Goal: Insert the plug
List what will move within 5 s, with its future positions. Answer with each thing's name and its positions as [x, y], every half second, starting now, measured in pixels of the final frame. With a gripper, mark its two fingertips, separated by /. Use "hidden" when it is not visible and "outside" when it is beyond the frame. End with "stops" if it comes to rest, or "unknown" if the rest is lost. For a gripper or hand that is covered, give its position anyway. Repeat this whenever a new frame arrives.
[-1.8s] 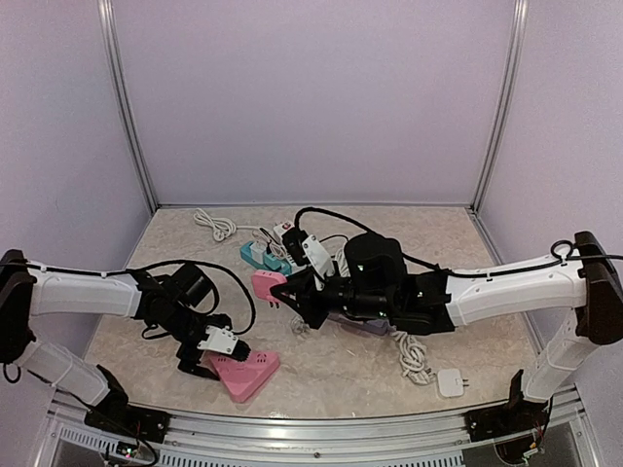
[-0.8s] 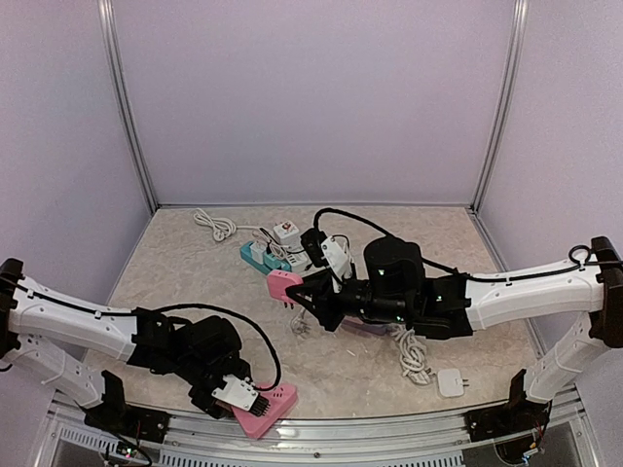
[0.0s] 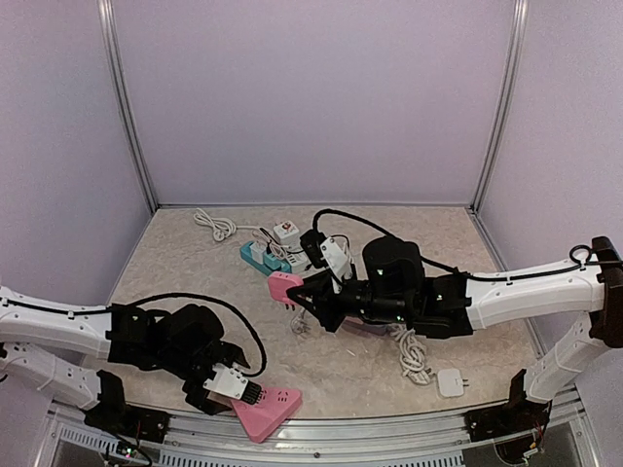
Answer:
pink triangular power strip: [263, 408] [263, 408] [263, 408] [263, 408] [263, 408] [263, 408] [263, 408] [263, 408] [271, 410] [291, 413] [304, 413]
pink plug adapter: [285, 287] [272, 288] [245, 327] [223, 359] [232, 363] [258, 358] [292, 337] [316, 328] [328, 333] [343, 332] [349, 333]
robot's left gripper: [247, 368]/[230, 408] [209, 305]/[209, 349] [162, 292]/[173, 331] [203, 333]/[197, 374] [211, 342]/[204, 374] [229, 348]/[229, 372] [248, 344]/[236, 393] [222, 374]/[202, 408] [243, 383]/[233, 410] [274, 387]/[265, 415] [286, 389]/[278, 423]
robot's right gripper: [290, 291]/[294, 288] [275, 294]/[279, 290] [258, 324]/[261, 320] [229, 365]/[230, 360] [238, 372]/[240, 367] [262, 375]/[263, 369] [308, 325]/[311, 319] [318, 337]/[320, 331] [335, 342]/[338, 336] [349, 341]/[352, 335] [355, 340]/[357, 334]

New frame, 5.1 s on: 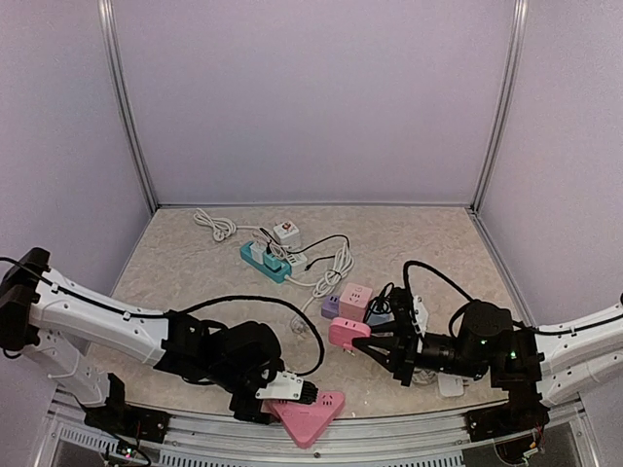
pink plug adapter: [349, 334] [296, 352] [274, 376] [278, 386] [280, 388] [280, 388] [279, 387] [279, 387] [282, 388] [287, 391] [291, 392]
robot's left gripper: [285, 383]/[278, 420] [254, 341]/[256, 379] [251, 362]/[248, 391] [260, 370]/[258, 391] [265, 374]/[263, 393] [266, 377]/[265, 395] [268, 382]/[267, 394] [269, 386]/[268, 391] [271, 386]/[270, 392] [275, 393]/[275, 399] [281, 393]/[280, 398]
robot's right gripper: [354, 341]/[356, 336] [301, 359]/[303, 353] [276, 382]/[277, 377] [281, 389]/[282, 383] [286, 393]/[287, 388] [287, 388]/[287, 383] [285, 391]/[286, 385] [286, 390]/[286, 385] [288, 393]/[288, 387] [294, 400]/[294, 395] [297, 403]/[297, 394]

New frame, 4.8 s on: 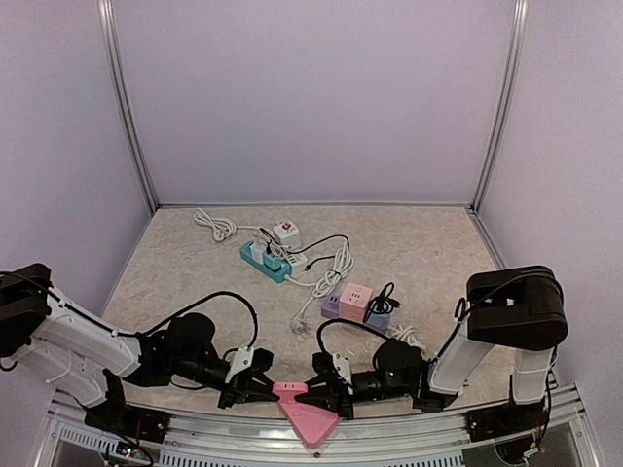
white plug adapter: [451, 382] hidden [451, 382] [451, 382] [451, 382] [451, 382] [450, 382] [450, 379] [446, 355] [385, 243] [251, 217]
robot's left gripper: [279, 393]/[278, 399] [282, 392]/[277, 417] [279, 377]/[272, 421] [264, 350]/[265, 398] [236, 315]/[246, 360] [229, 313]/[237, 363] [228, 313]/[235, 364] [229, 314]/[235, 366] [228, 310]/[235, 359] [197, 212]/[210, 234] [229, 210]/[240, 228]
robot's right gripper: [297, 400]/[297, 395] [298, 411]/[301, 386] [308, 406]/[314, 360] [359, 291]/[399, 280] [443, 363]/[484, 363] [432, 386]/[467, 387] [439, 390]/[469, 394] [433, 388]/[461, 391] [436, 365]/[457, 367] [371, 258]/[395, 257] [235, 242]/[263, 233]

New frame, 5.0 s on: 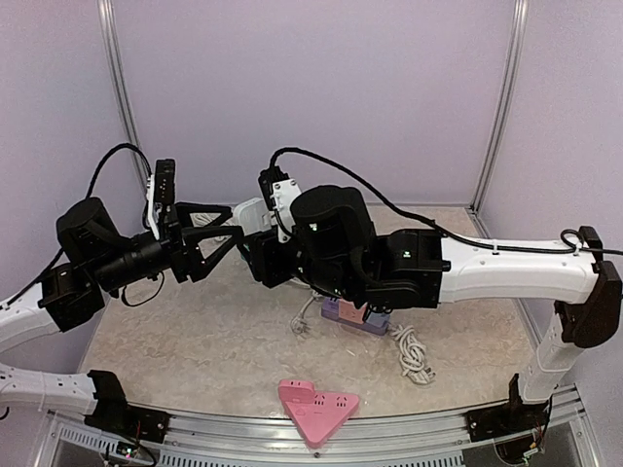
white plug adapter: [252, 217] [232, 218] [229, 270] [230, 298] [231, 301] [231, 306] [241, 265] [242, 251] [244, 264] [257, 297] [277, 330]
robot's left gripper: [229, 210]/[240, 229] [229, 213]/[231, 215] [223, 260]/[224, 266] [228, 296]/[228, 303] [229, 299]/[228, 307] [230, 302]/[229, 310] [229, 274]/[223, 322] [241, 263]/[237, 286] [231, 257]/[230, 264] [250, 307]/[250, 315] [264, 322]/[264, 330]
robot's right gripper: [240, 242]/[267, 232] [219, 245]/[247, 233] [249, 278]/[281, 248] [241, 302]/[255, 266] [236, 308]/[241, 282] [240, 314]/[241, 307] [260, 271]/[261, 265] [253, 256]/[254, 249] [252, 265]/[252, 255] [273, 313]/[282, 285] [272, 328]/[276, 312]

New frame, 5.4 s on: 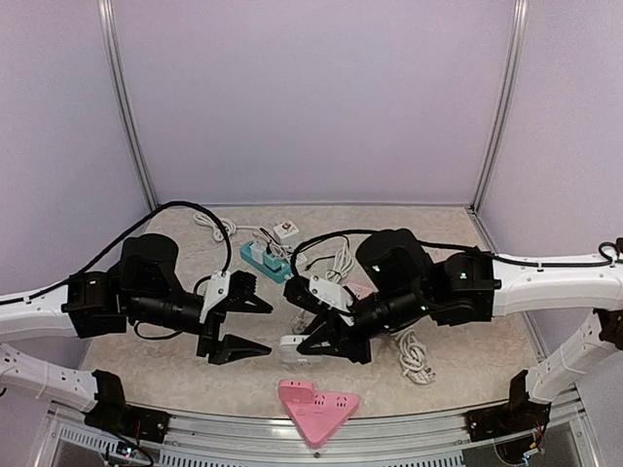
white plug adapter: [298, 349] [326, 368] [341, 383] [344, 390] [344, 390] [342, 393] [341, 394] [339, 395] stops
robot's left gripper: [271, 310]/[270, 351] [281, 347]/[283, 378] [295, 361]/[293, 394] [295, 374]/[292, 402] [294, 379]/[292, 401] [294, 385]/[293, 396] [294, 389]/[293, 396] [288, 390]/[287, 397] [288, 385]/[284, 413] [277, 367]/[272, 413] [195, 248]/[224, 273]
robot's right gripper: [300, 347]/[301, 341] [349, 372]/[349, 367] [347, 384]/[347, 378] [346, 389]/[346, 384] [345, 388]/[345, 383] [344, 391]/[344, 386] [343, 395]/[342, 391] [336, 398]/[336, 393] [348, 426]/[349, 386] [345, 395]/[355, 353] [391, 232]/[429, 230]

